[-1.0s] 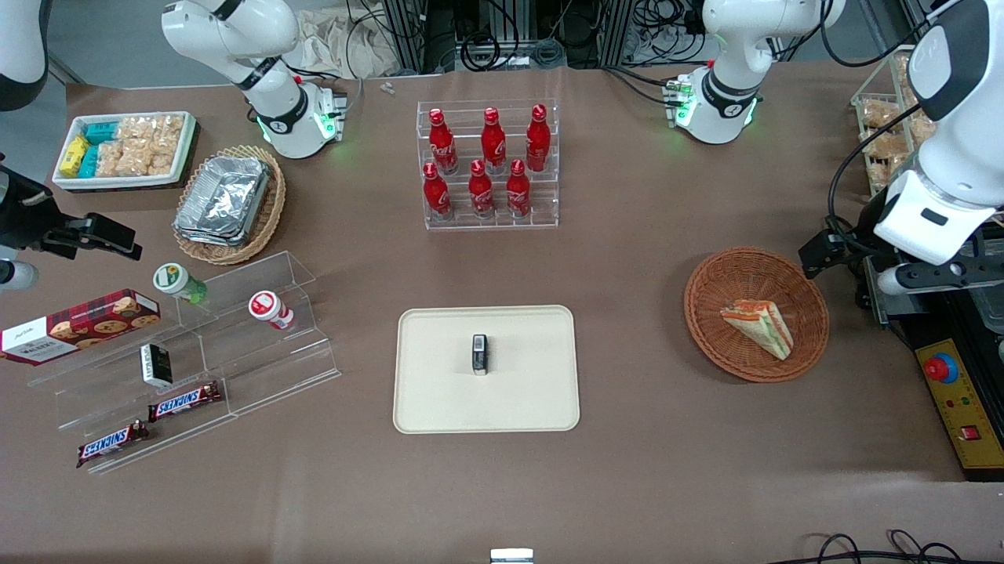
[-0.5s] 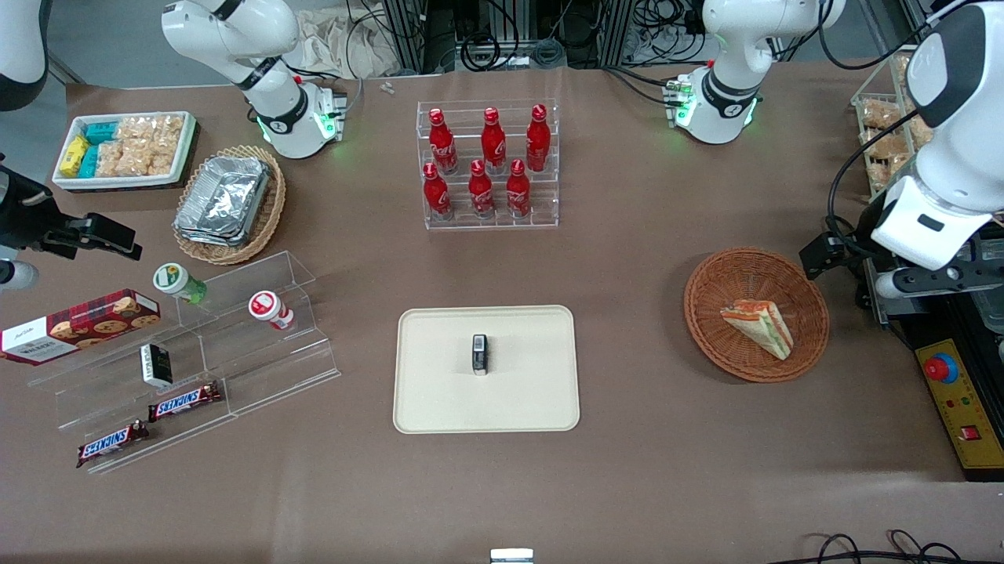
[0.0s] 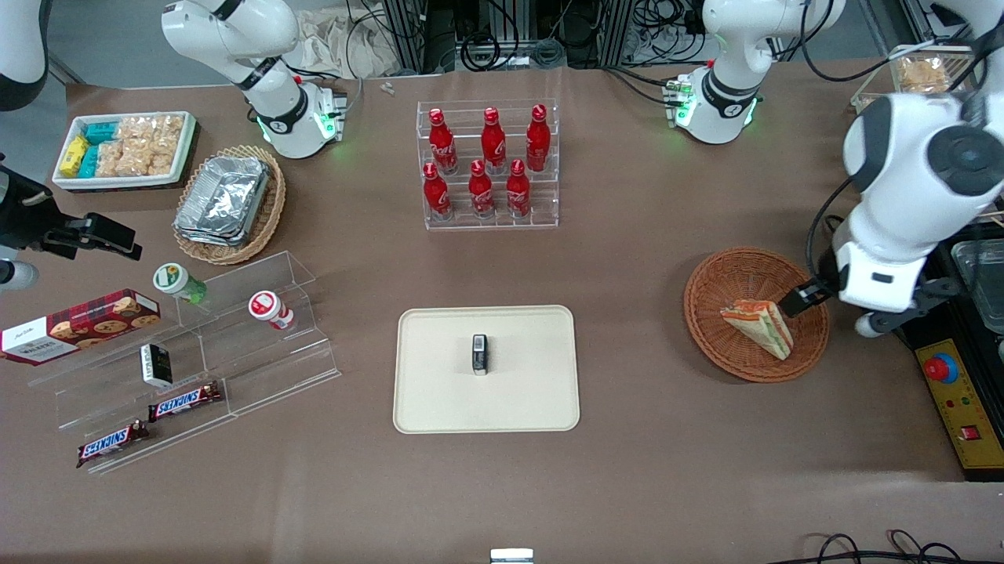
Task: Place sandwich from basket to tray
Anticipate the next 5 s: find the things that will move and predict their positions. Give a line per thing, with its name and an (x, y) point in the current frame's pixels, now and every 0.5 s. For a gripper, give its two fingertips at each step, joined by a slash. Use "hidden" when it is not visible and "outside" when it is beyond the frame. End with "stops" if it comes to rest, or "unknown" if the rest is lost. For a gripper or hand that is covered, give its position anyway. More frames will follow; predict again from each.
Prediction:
wrapped triangular sandwich: (761, 326) (761, 326) (761, 326) (761, 326) (761, 326) (761, 326) (758, 327) (776, 324) (803, 318) (747, 319) (622, 340)
gripper: (789, 315)/(834, 290) (768, 329)/(802, 302) (761, 337)/(789, 306) (757, 337)/(784, 306) (749, 338)/(774, 307) (746, 341)/(768, 312) (751, 332)/(757, 324) (762, 327)/(766, 322) (805, 316)/(811, 311) (752, 305)/(760, 302) (593, 308)/(602, 308)

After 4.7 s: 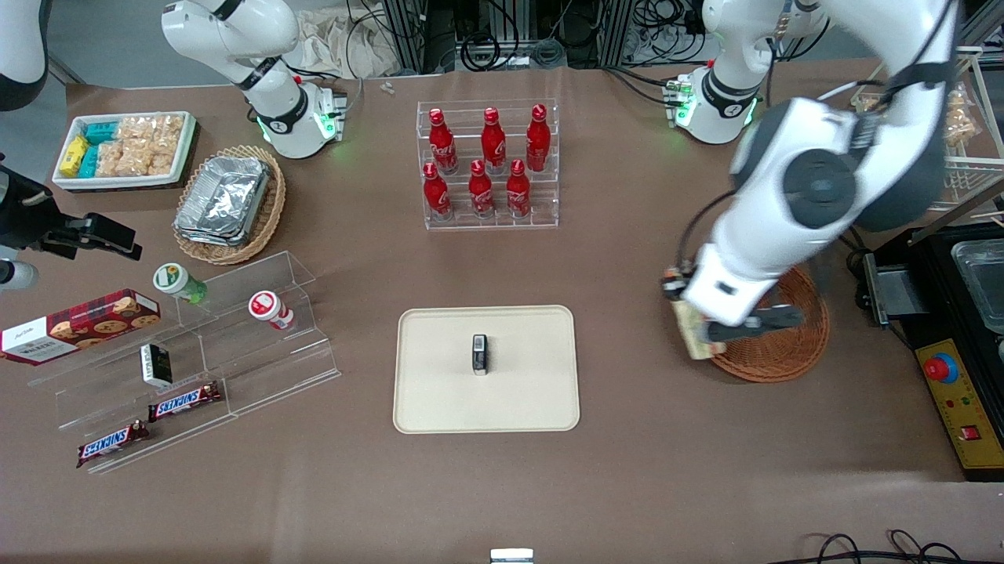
wrapped triangular sandwich: (692, 320) (555, 359) (551, 363) stops
gripper: (680, 299)/(689, 297) (547, 335)/(555, 335) (536, 351)/(543, 352) (540, 353)/(547, 353) (536, 353)/(556, 355) (525, 355)/(568, 357) (551, 371)/(598, 371) (622, 331)/(675, 326) (686, 299)/(742, 289) (789, 290)/(851, 281) (840, 281)/(901, 270)

